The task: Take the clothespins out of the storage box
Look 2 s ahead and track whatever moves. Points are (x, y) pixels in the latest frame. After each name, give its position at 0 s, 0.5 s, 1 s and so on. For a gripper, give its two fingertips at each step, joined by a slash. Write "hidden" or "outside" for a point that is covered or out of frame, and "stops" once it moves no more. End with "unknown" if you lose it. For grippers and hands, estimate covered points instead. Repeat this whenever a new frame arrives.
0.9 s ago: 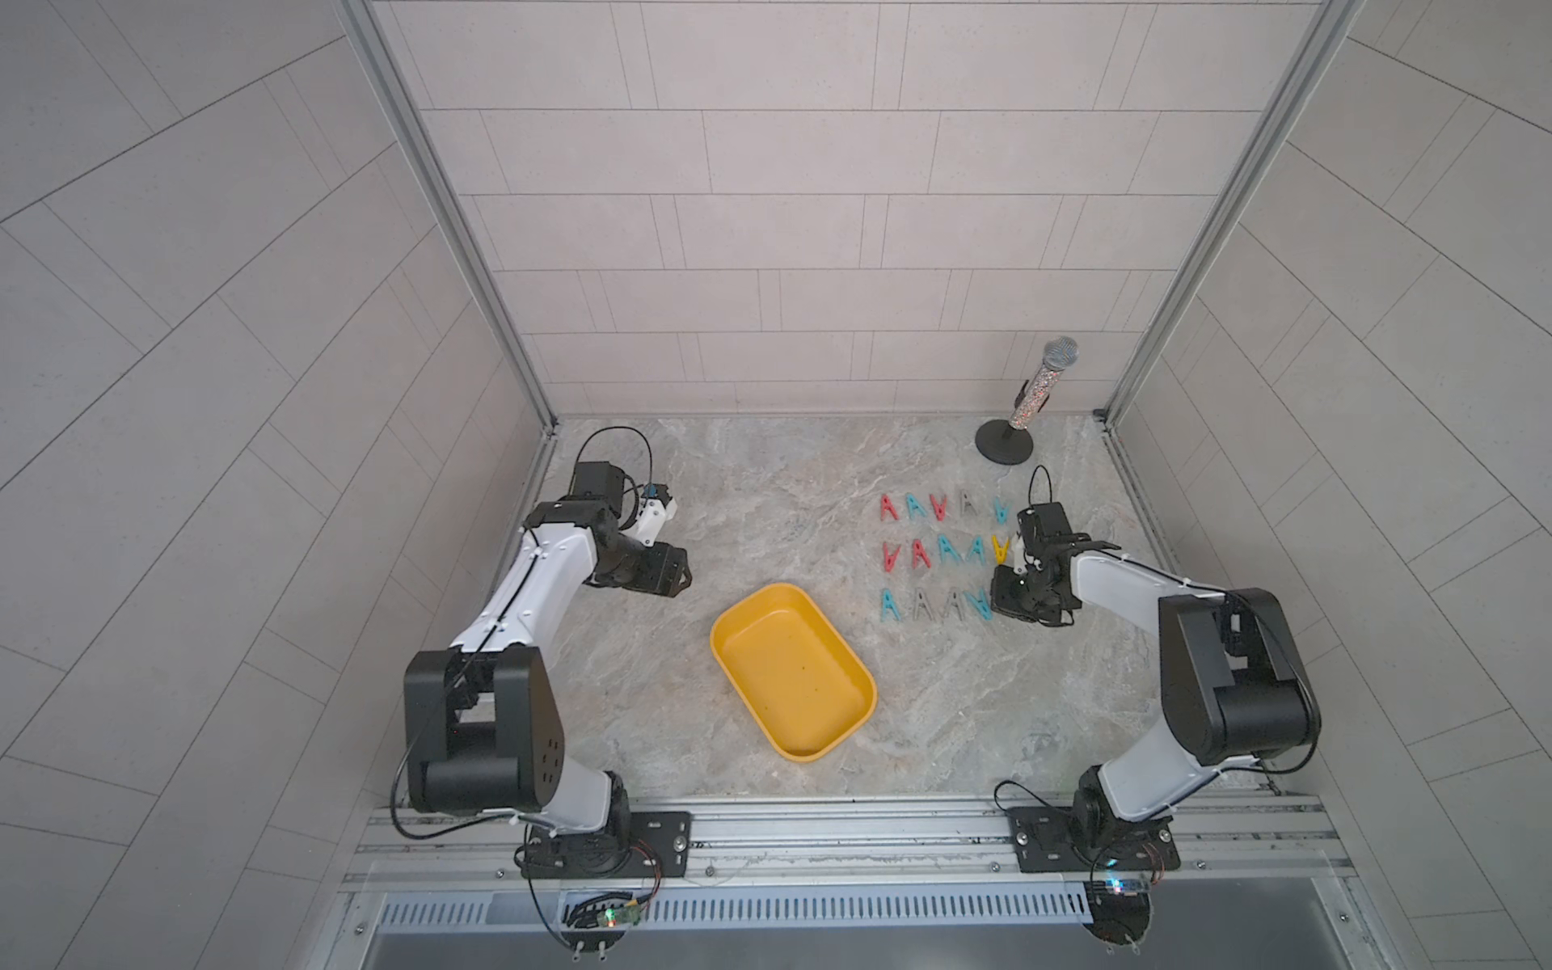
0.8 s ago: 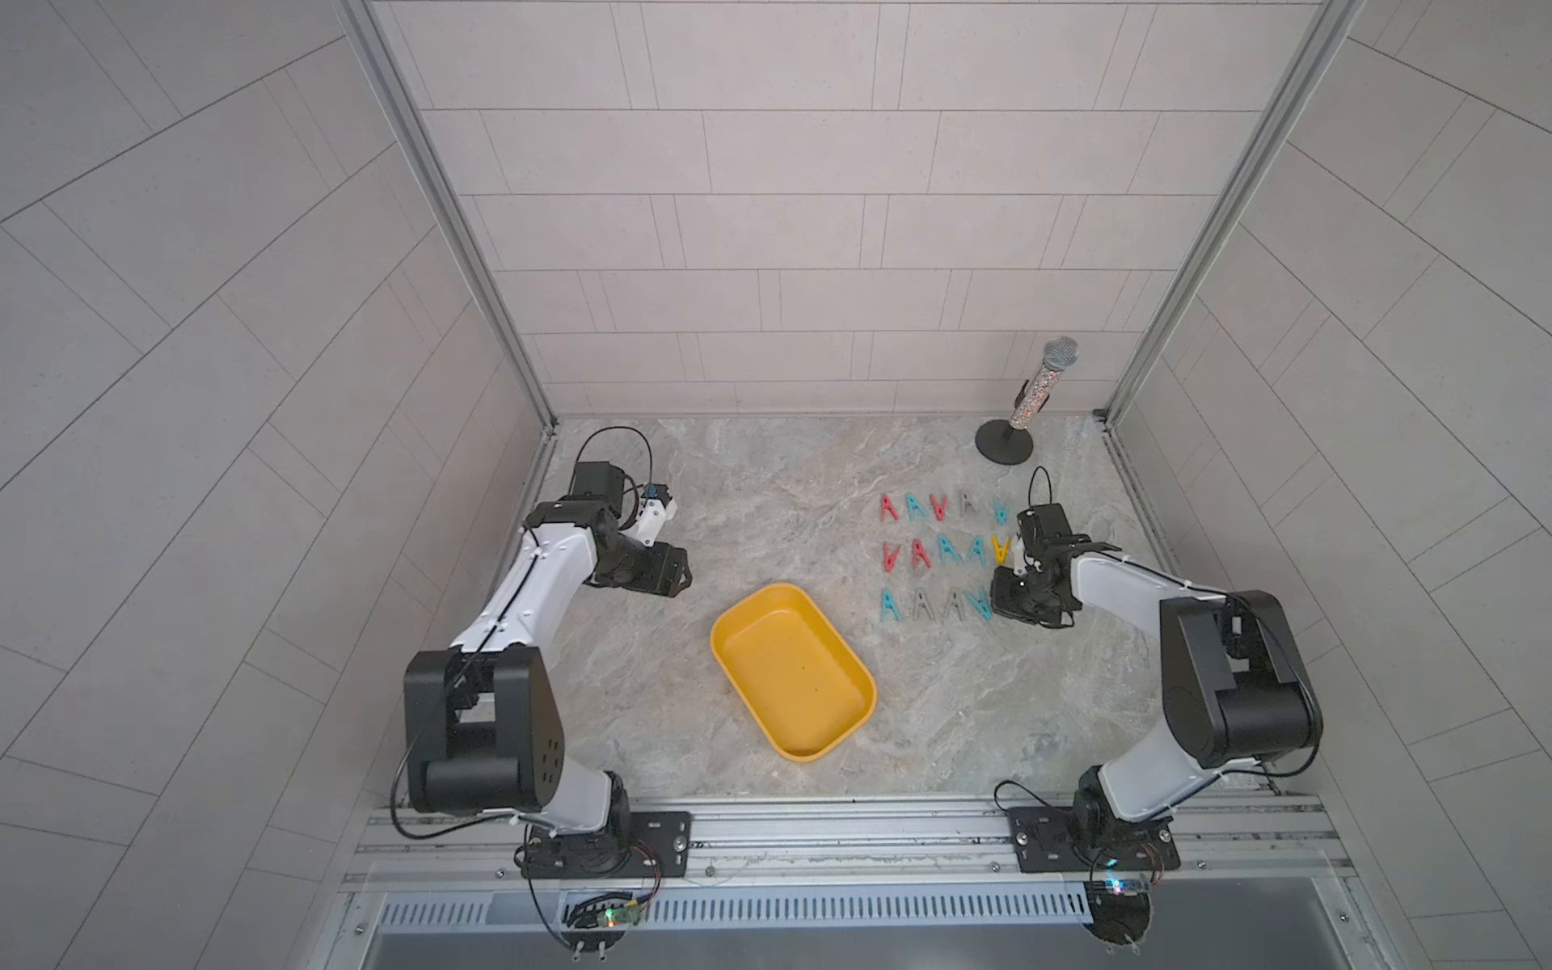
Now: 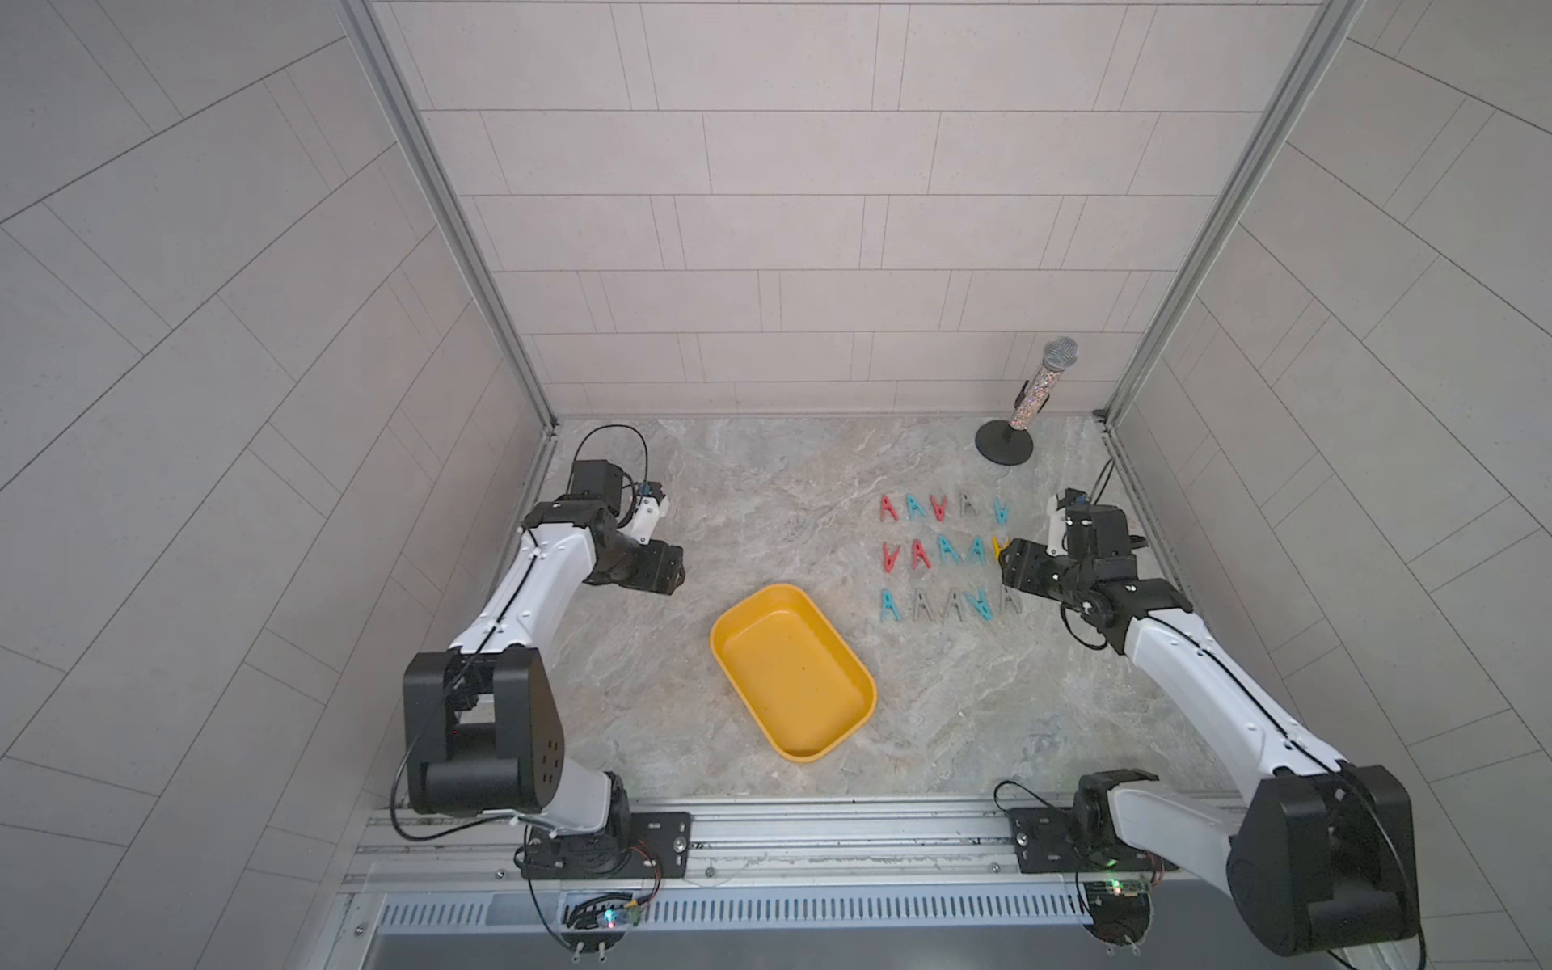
left gripper: (679, 584)/(684, 575) (669, 594)/(672, 577) (674, 575)/(672, 553) (673, 561)/(669, 542) (672, 558)/(667, 538)

